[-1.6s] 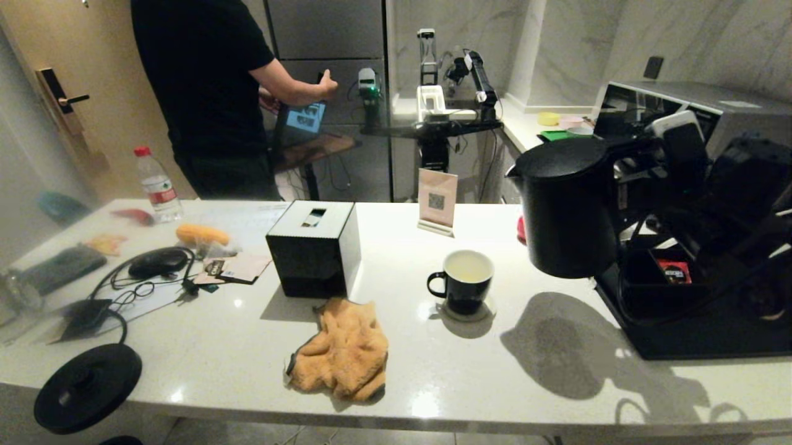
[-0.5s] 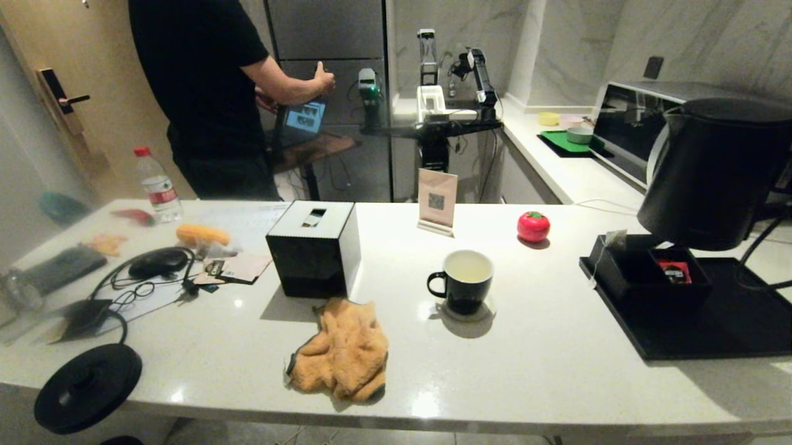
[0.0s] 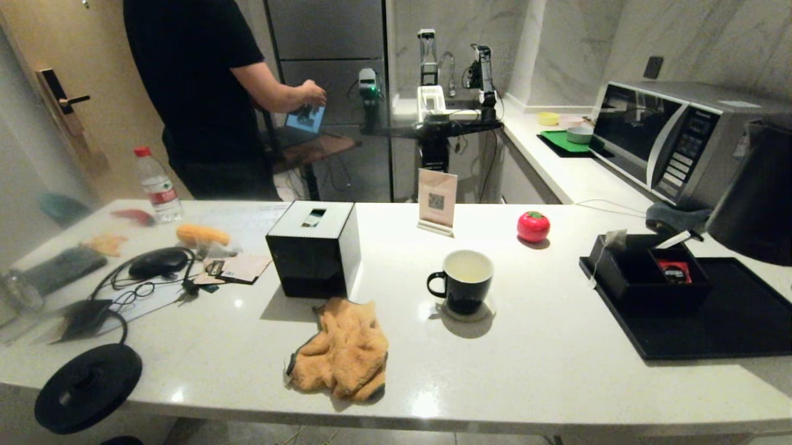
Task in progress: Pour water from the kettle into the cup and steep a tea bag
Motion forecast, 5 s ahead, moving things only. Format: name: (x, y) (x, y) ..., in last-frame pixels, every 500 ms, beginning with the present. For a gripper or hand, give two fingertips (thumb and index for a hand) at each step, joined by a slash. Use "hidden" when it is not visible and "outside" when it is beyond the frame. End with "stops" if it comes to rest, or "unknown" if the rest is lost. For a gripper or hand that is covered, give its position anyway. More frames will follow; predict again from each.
black electric kettle: (765, 201) (771, 219) (775, 237) (767, 255) (764, 263) (762, 268) (759, 267) (756, 264) stops
hand on the right: (314, 87)/(324, 101) outside outside outside (309, 152)/(318, 155) (296, 163)/(305, 165) (312, 188)/(320, 193) (328, 176)/(333, 186) (306, 171)/(311, 178) (292, 135)/(294, 149) outside

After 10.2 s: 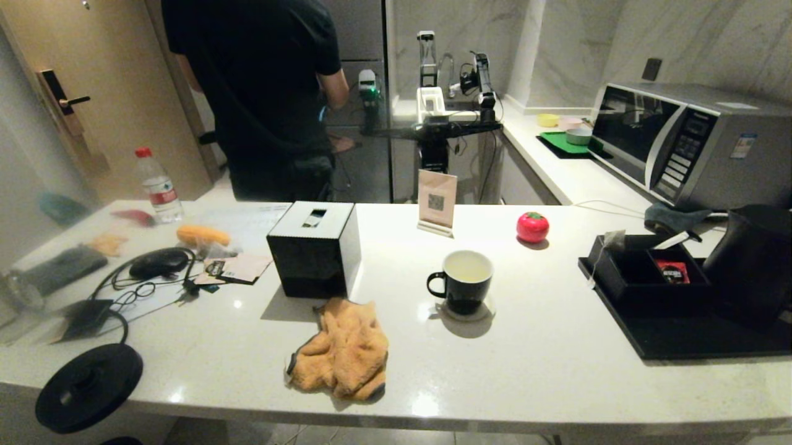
robot's right gripper: outside outside (759, 233)/(760, 233) (700, 221)/(701, 221) (654, 214)/(655, 214) (628, 220)/(629, 220) (618, 220)/(628, 220) (606, 225)/(642, 225) (597, 227)/(642, 229) (593, 226)/(642, 233) (589, 225)/(639, 232)

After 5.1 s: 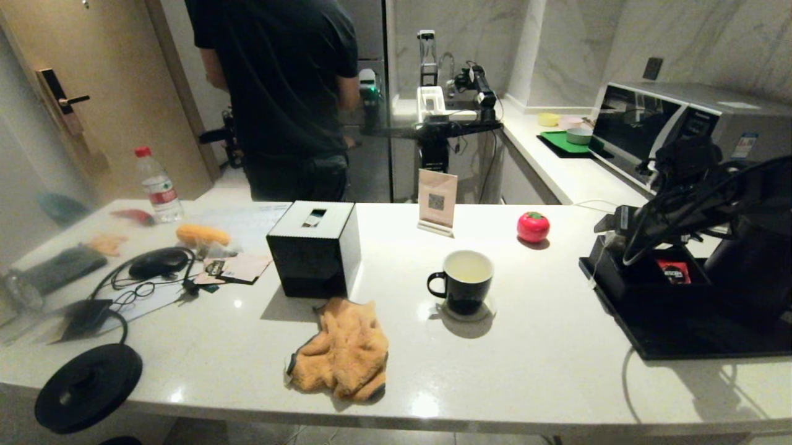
tea bag with string: (614, 240) (614, 240) (614, 240) (613, 241) (613, 242) (614, 241) (622, 229) (639, 222) (655, 216) (665, 187) (674, 154)
robot's right gripper: (588, 225)/(638, 232) (586, 225)/(637, 233) (589, 229)/(641, 235) (589, 229)/(635, 235) (607, 231)/(615, 232) (611, 229)/(612, 229) (617, 221)/(618, 221) (630, 209)/(631, 209) (655, 183)/(656, 183) (672, 169)/(674, 169) (672, 139)/(674, 139)

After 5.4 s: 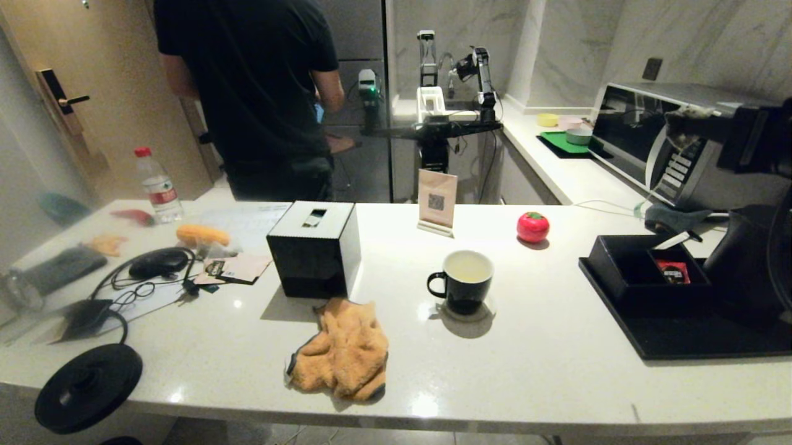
tea bag with string: (682, 127) (674, 124) (667, 120) (660, 123) (650, 117) (633, 107) (606, 99) (580, 92) (547, 93) (508, 105) (483, 112)
robot's left gripper: outside outside outside outside (52, 352)/(54, 353) (165, 262)/(166, 263) (311, 211)/(313, 212) (388, 210)/(407, 222) (395, 219)/(437, 248) (398, 196)/(450, 230) (416, 206)/(472, 245)
robot's right gripper: (677, 118)/(679, 118) (676, 105)/(678, 105) (663, 108)/(665, 108) (656, 112)/(658, 112) (648, 114)/(650, 113) (633, 88)/(635, 88) (608, 70)/(610, 69) (575, 67)/(577, 67) (544, 83)/(546, 83) (497, 96)/(499, 96) (471, 100)/(473, 99)

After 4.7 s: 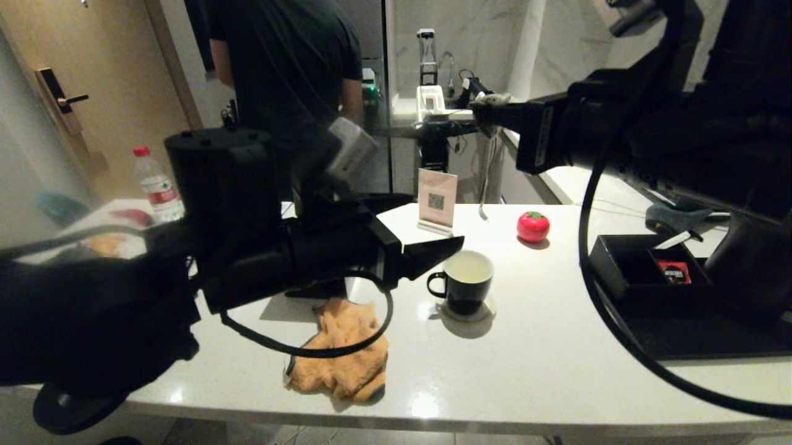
tea bag with string: (490, 112) (477, 112) (464, 112) (452, 111) (449, 115) (447, 119) (445, 122) (445, 124) (444, 127) (449, 143) (461, 173)
robot's left gripper: (408, 198)/(463, 235) (419, 202)/(476, 242) (421, 207)/(479, 247) (423, 202)/(481, 242) (431, 196)/(490, 236) (434, 204)/(493, 246) (438, 205)/(497, 248) (448, 210)/(484, 236) (464, 221)/(466, 222) stops
robot's right gripper: (483, 102)/(485, 102) (464, 101)/(466, 101) (450, 100)/(452, 99) (443, 96)/(445, 96) (436, 97)/(438, 97) (435, 104)/(437, 104) (438, 106)/(440, 105) (438, 107)/(441, 106) (437, 112)/(439, 111) (440, 119)/(442, 119) (452, 156)/(454, 156)

